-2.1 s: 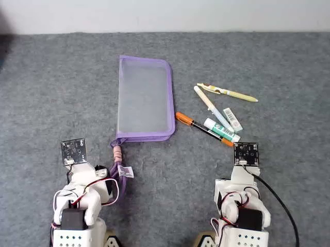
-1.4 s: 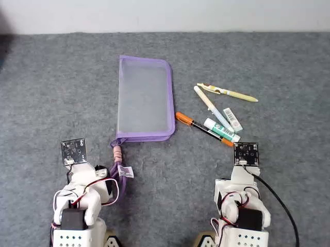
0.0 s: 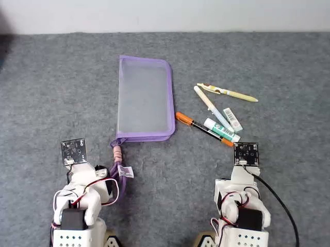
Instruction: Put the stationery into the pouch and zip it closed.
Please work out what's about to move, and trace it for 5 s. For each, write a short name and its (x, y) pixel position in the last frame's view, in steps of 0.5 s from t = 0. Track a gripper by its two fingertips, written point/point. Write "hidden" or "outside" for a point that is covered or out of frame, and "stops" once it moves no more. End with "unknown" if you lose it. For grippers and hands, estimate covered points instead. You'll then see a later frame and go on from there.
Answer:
purple mesh zipper pouch: (146, 99) (146, 99) (146, 99) (146, 99) (146, 99) (146, 99) (146, 99) (146, 99) (151, 97) (154, 98) (153, 98)
left gripper: (95, 168)/(99, 166) (95, 168)/(99, 166) (95, 168)/(99, 166) (95, 168)/(99, 166) (95, 168)/(99, 166) (95, 168)/(99, 166) (95, 168)/(99, 166) (95, 168)/(99, 166) (95, 168)/(99, 166) (95, 168)/(99, 166) (97, 156)/(108, 155)
right gripper: (222, 180)/(226, 180) (221, 179)/(225, 178) (206, 156)/(210, 153) (166, 148)/(174, 143) (128, 148)/(143, 142) (114, 156)/(129, 147) (114, 156)/(126, 149) (114, 157)/(123, 151) (132, 151)/(140, 148) (136, 152)/(144, 148) (136, 147)/(143, 143)

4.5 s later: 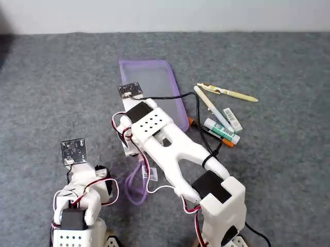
purple mesh zipper pouch: (154, 98) (153, 98) (153, 98) (152, 100) (153, 103) stops
left gripper: (95, 168)/(99, 166) (97, 156)/(108, 155) (100, 145)/(118, 144) (102, 136)/(123, 137) (102, 133)/(123, 135) (102, 131)/(123, 134) (102, 130)/(123, 134) (103, 129)/(123, 133) (108, 131)/(128, 136) (114, 133)/(133, 140) (120, 135)/(138, 143)
right gripper: (136, 152)/(144, 148) (136, 147)/(143, 143) (135, 142)/(143, 138) (135, 141)/(143, 137) (136, 147)/(144, 143) (136, 147)/(144, 143) (136, 145)/(144, 141) (136, 143)/(143, 138) (136, 146)/(143, 142) (136, 150)/(143, 145) (136, 153)/(143, 148)

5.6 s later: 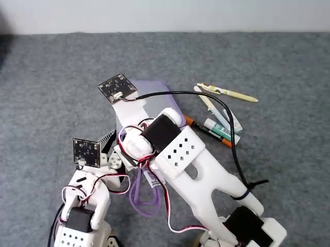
purple mesh zipper pouch: (150, 109) (154, 111) (149, 112) (148, 115) (151, 119) (145, 126) (131, 139) (126, 156) (124, 146) (121, 147) (120, 150)
left gripper: (116, 130)/(134, 137) (118, 131)/(123, 135) (113, 133)/(118, 136) (113, 133)/(122, 138) (116, 132)/(129, 139) (111, 134)/(117, 140) (96, 136)/(101, 142) (86, 149)/(92, 152) (85, 140)/(92, 140) (84, 141)/(90, 141) (84, 144)/(89, 144)
right gripper: (137, 158)/(144, 153) (147, 153)/(155, 148) (176, 142)/(184, 139) (192, 138)/(200, 135) (189, 142)/(197, 138) (184, 140)/(193, 135) (171, 132)/(183, 126) (173, 128)/(181, 123) (202, 130)/(213, 126) (204, 119)/(217, 114) (193, 116)/(207, 108)

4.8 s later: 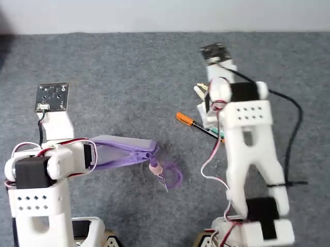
purple mesh zipper pouch: (120, 151) (120, 150) (120, 150) (120, 150) (123, 149) (127, 148) (129, 136) (131, 130) stops
orange and black marker: (205, 130) (205, 130) (205, 130) (201, 130) (181, 123) (162, 115) (129, 97) (122, 101) (122, 98) (122, 102) (122, 109)
left gripper: (84, 145)/(89, 144) (84, 144)/(89, 143) (84, 144)/(89, 143) (84, 144)/(89, 143) (88, 144)/(93, 143) (92, 144)/(98, 144) (96, 129)/(101, 129) (97, 121)/(102, 120) stops
right gripper: (200, 111)/(214, 104) (182, 123)/(195, 114) (180, 122)/(193, 113) (183, 121)/(190, 116) (165, 106)/(174, 101) (146, 91)/(158, 85) (113, 70)/(127, 64) (106, 78)/(120, 71) (107, 74)/(119, 67) (107, 80)/(119, 72) (108, 88)/(119, 81)

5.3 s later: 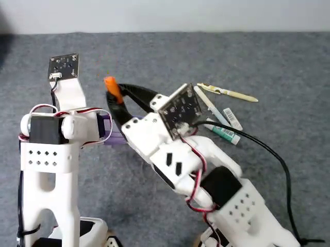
cream and pale blue pen: (214, 109) (214, 109) (214, 109) (214, 109) (214, 109) (214, 110) (215, 107) (220, 98) (210, 115) (178, 112) (139, 117)
pale green eraser: (233, 120) hidden hidden hidden hidden hidden hidden (231, 115) (222, 131) (190, 122) (151, 118)
green and white glue stick: (222, 132) (222, 132) (222, 132) (221, 133) (219, 134) (217, 137) (214, 141) stops
yellow patterned pen: (227, 93) (227, 93) (227, 93) (227, 93) (227, 93) (230, 89) (234, 83) stops
right gripper: (108, 94)/(120, 86) (163, 97)/(175, 90) (207, 101)/(221, 95) (209, 110)/(227, 102) (212, 118)/(234, 109) (212, 120)/(234, 112) (214, 116)/(232, 112) (219, 115)/(237, 111) (207, 133)/(228, 128) (172, 126)/(198, 117) (133, 125)/(158, 111)

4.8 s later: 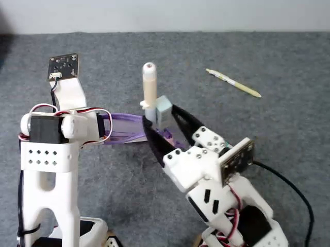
cream and pale blue pen: (151, 109) (121, 129) (116, 123) (114, 119) hidden hidden hidden hidden hidden hidden hidden
pale green eraser: (163, 112) (133, 127) (128, 121) (126, 121) hidden hidden hidden hidden hidden hidden hidden
green and white glue stick: (216, 140) (216, 140) (216, 140) (216, 140) (216, 140) (216, 140) (216, 140) (216, 140) (216, 140) (210, 137) (218, 131)
right gripper: (144, 118)/(172, 106) (116, 136)/(137, 117) (111, 129)/(132, 111) (111, 129)/(130, 111) (114, 129)/(131, 111) (134, 129)/(151, 113) (164, 131)/(181, 118) (194, 133)/(211, 122) (200, 139)/(214, 127) (201, 134)/(210, 127) (207, 125)/(217, 118)

